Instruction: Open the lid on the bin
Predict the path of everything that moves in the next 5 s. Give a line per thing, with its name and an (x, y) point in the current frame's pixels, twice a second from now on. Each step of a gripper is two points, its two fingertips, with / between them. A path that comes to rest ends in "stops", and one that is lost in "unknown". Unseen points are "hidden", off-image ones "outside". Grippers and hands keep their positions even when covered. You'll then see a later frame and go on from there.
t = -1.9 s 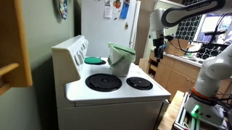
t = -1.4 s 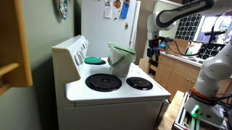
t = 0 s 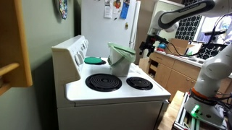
gripper: (147, 57)/(141, 55) (145, 54)/(138, 50) (143, 54)/(138, 48) (143, 54)/(138, 47) (141, 51)/(138, 42) (141, 54)/(139, 46) (137, 53)/(136, 44) (135, 55)/(134, 46) (132, 55)/(131, 46) (132, 54)/(131, 45) (132, 54)/(131, 44)

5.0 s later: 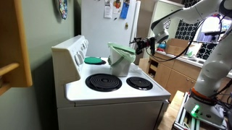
green bin lid: (123, 48) (123, 48) (123, 48) (123, 48) (123, 48) (123, 48) (123, 48) (123, 47) (123, 45) (123, 42) (122, 38)
gripper: (132, 54)/(131, 44) (135, 51)/(133, 41) (135, 47)/(133, 38) (136, 52)/(133, 44) (134, 53)/(133, 44) (134, 55)/(132, 46) (134, 54)/(133, 45) (134, 53)/(133, 44) (135, 50)/(134, 41) (133, 44)/(133, 34) (130, 36)/(131, 26)

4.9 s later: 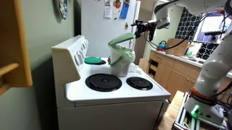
green bin lid: (122, 39) (121, 37) (119, 34) (116, 32) (114, 31) (112, 30) (113, 31) (116, 36) (121, 47) stops
gripper: (131, 37)/(131, 27) (128, 33)/(129, 23) (123, 30)/(124, 20) (119, 25)/(121, 15) (116, 25)/(118, 15) (116, 21)/(118, 11) (119, 28)/(119, 19) (127, 33)/(125, 25) (134, 37)/(131, 31) (135, 42)/(132, 34) (135, 50)/(135, 41)

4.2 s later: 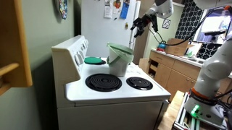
green bin lid: (121, 48) (121, 48) (121, 48) (121, 48) (121, 48) (121, 48) (121, 48) (120, 47) (120, 46) (121, 43) (121, 41)
gripper: (135, 37)/(131, 31) (134, 45)/(133, 37) (136, 53)/(136, 45) (135, 54)/(136, 46) (134, 53)/(135, 44) (132, 54)/(134, 45) (131, 54)/(132, 45) (131, 53)/(132, 44) (132, 51)/(133, 41) (132, 48)/(134, 38) (132, 41)/(134, 32)

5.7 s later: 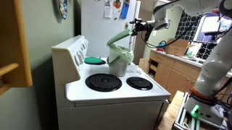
green bin lid: (120, 37) (119, 36) (117, 33) (114, 32) (110, 31) (105, 30) (91, 40) stops
gripper: (127, 33)/(130, 24) (124, 33)/(126, 23) (121, 29)/(124, 19) (117, 25)/(121, 14) (112, 23)/(115, 13) (111, 18)/(115, 9) (111, 18)/(114, 9) (113, 23)/(115, 14) (125, 36)/(124, 29) (136, 50)/(133, 46) (146, 61)/(142, 59)

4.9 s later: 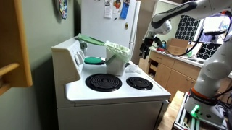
crumpled white plastic bag: (133, 69) (133, 69) (133, 69) (133, 69) (133, 69) (133, 69) (135, 64) (139, 49) (134, 35) (123, 39) (121, 44)
gripper: (144, 59)/(140, 56) (145, 63)/(141, 62) (143, 63)/(141, 64) (137, 63)/(137, 65) (136, 68)/(136, 69) (135, 68)/(135, 68) (136, 63)/(136, 63) (140, 48)/(140, 48) (137, 33)/(137, 33) (126, 37)/(126, 36) (120, 44)/(120, 44)

